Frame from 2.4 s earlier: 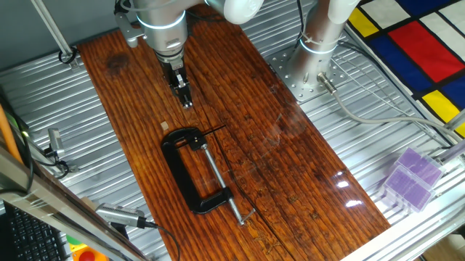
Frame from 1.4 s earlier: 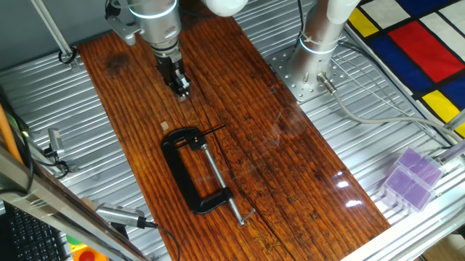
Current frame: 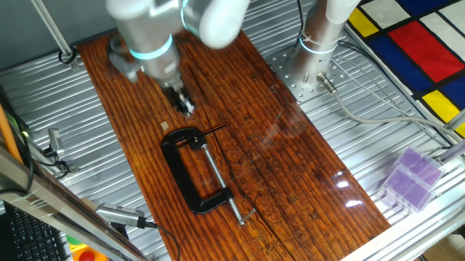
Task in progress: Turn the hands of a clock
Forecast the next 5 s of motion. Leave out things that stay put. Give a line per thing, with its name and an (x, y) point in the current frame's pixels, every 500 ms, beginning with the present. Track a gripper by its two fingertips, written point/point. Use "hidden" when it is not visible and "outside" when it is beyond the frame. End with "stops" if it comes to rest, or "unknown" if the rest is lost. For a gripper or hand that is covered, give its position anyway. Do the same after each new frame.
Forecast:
gripper: (189, 117)/(189, 117) (194, 123)/(194, 123) (195, 122)/(195, 122) (194, 123)/(194, 123) (198, 123)/(198, 123) (212, 123)/(212, 123) (216, 124)/(216, 124) (219, 125)/(219, 125) (221, 125)/(221, 125) (222, 130)/(222, 130) (223, 135)/(223, 135)

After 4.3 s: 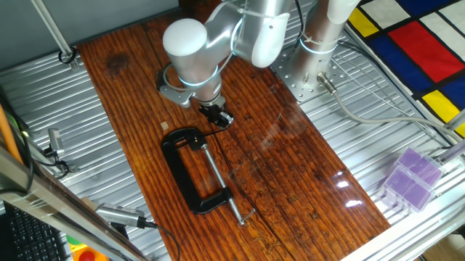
thin black clock hand: (209, 135) (210, 137) (210, 140) (209, 143) (209, 145) (208, 146) (207, 147) stops
gripper: (222, 127)/(222, 127) (223, 133)/(223, 133) (223, 138)/(223, 138) (223, 143)/(223, 143) (223, 146)/(223, 146) (220, 148)/(220, 148) (217, 150)/(217, 150) stops

